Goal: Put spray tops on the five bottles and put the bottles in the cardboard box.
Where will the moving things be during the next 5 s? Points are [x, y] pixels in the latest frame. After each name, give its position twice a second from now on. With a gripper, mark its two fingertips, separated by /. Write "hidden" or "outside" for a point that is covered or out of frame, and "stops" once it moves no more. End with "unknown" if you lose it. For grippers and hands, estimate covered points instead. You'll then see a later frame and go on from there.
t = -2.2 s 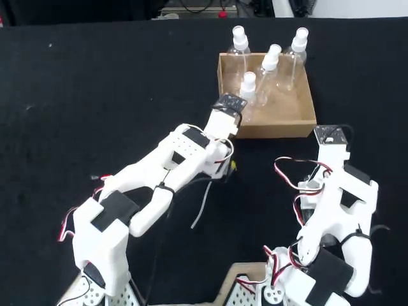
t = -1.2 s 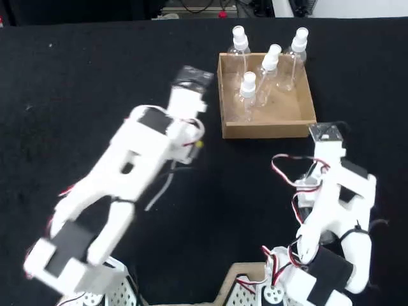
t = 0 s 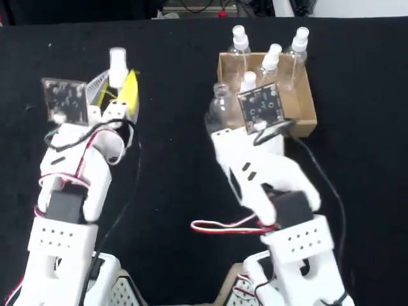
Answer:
white spray top with tube: [119, 73] [154, 49] [192, 40] [221, 34] [235, 34] [237, 42] [229, 76] [228, 88] [231, 102] [241, 98] [293, 76]
clear plastic bottle: [225, 112] [224, 107] [233, 124] [233, 125] [233, 125] [233, 126] [233, 126] [231, 127] [230, 128] [240, 125] [287, 108]
left gripper: [112, 69]/[133, 69] [143, 39]/[174, 43] [179, 27]/[217, 36] [210, 20]/[245, 29] [225, 20]/[257, 30] [228, 27]/[258, 38] [222, 65]/[248, 75] [220, 71]/[249, 82] [203, 68]/[243, 84] [115, 88]/[157, 91] [119, 136]/[150, 136]
right gripper: [207, 112]/[238, 102] [205, 99]/[239, 92] [212, 108]/[247, 100] [213, 110]/[245, 103] [213, 110]/[245, 103] [214, 110]/[247, 103] [213, 110]/[247, 103] [211, 113]/[245, 104] [210, 114]/[244, 105] [219, 110]/[255, 102] [266, 89]/[310, 89]

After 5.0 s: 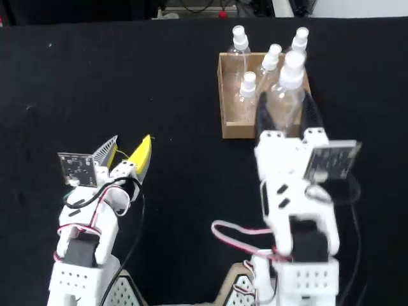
white spray top with tube: [291, 78] [299, 68] [305, 60] [314, 58] [357, 76] [405, 95] hidden hidden [405, 113] [397, 125] [402, 136]
clear plastic bottle: [284, 110] [292, 100] [297, 90] [307, 88] [346, 103] [390, 117] [397, 116] [396, 128] [390, 138] [384, 147] [383, 154]
left gripper: [117, 135]/[149, 135] [119, 138]/[150, 138] [119, 141]/[150, 140] [119, 142]/[150, 141] stops
right gripper: [263, 92]/[307, 91] [274, 83]/[313, 84] [281, 76]/[316, 79] [291, 73]/[325, 78] [332, 88]/[363, 97] [380, 102]/[404, 117] [389, 98]/[407, 118] [387, 111]/[407, 130] [379, 119]/[404, 137] [373, 128]/[399, 145] [372, 136]/[398, 157]

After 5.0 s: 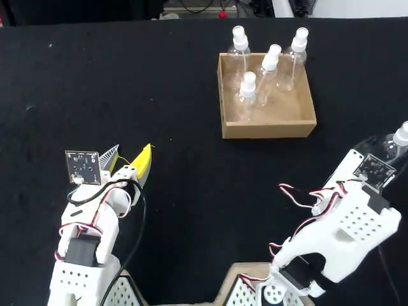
right gripper: [372, 136]/[398, 157] [374, 138]/[407, 170] [373, 128]/[407, 162] [374, 130]/[407, 159] [376, 128]/[407, 157] [382, 132]/[407, 164] [381, 142]/[407, 170] [372, 148]/[407, 180] [376, 145]/[407, 176] [386, 137]/[407, 166] [386, 132]/[407, 159]

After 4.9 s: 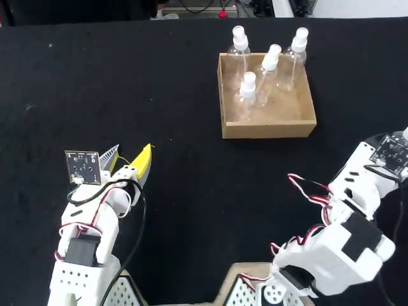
white spray top with tube: [407, 138] [403, 136] [403, 135] [401, 134] [398, 132] [398, 129] [388, 113] [351, 88] [338, 81] [325, 74] [316, 70]
clear plastic bottle: [390, 157] [385, 156] [385, 156] [384, 155] [383, 154] [383, 152] [373, 136] [340, 112] [327, 104] [314, 95] [306, 91]
right gripper: [388, 133]/[407, 161] [378, 128]/[405, 151] [376, 128]/[404, 149] [377, 128]/[402, 148] [379, 129]/[399, 147] [379, 126]/[399, 144] [367, 112]/[391, 127] [328, 92]/[357, 100] [316, 84]/[344, 93] [304, 77]/[331, 86] [297, 73]/[323, 82]

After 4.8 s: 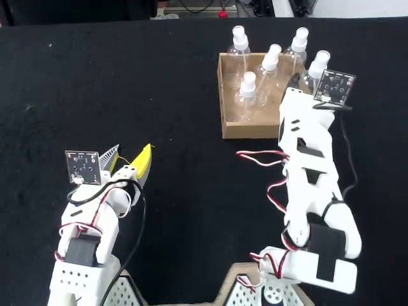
white spray top with tube: [317, 69] [316, 72] [314, 74] [311, 77] [309, 80] [309, 82] [309, 85] stops
clear plastic bottle: [306, 91] [305, 93] [305, 95] [303, 99] [302, 102] [302, 103] stops
right gripper: [297, 73]/[323, 82] [296, 74]/[323, 83] [295, 76]/[323, 83] [293, 80]/[322, 86] [291, 84]/[320, 89] [292, 84]/[325, 92] [294, 86]/[336, 98] [294, 95]/[345, 110] [292, 108]/[352, 126] [280, 133]/[327, 144] [261, 166]/[280, 163]

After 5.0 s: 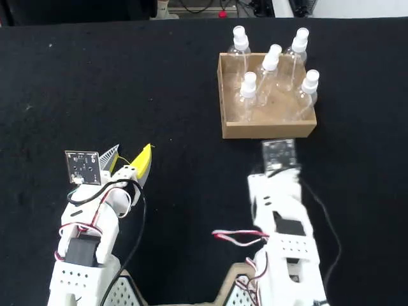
left gripper: [119, 144]/[150, 143] [120, 146]/[130, 146] [119, 160]/[124, 161] [118, 183]/[123, 184] [118, 202]/[122, 203] [110, 201]/[115, 202] [97, 200]/[102, 200] stops
right gripper: [261, 166]/[280, 163] [258, 174]/[266, 172] [258, 184]/[264, 183] [259, 193]/[264, 192] [260, 196]/[265, 195] [260, 196]/[265, 195] [262, 198]/[267, 197] [267, 198]/[272, 198] stops

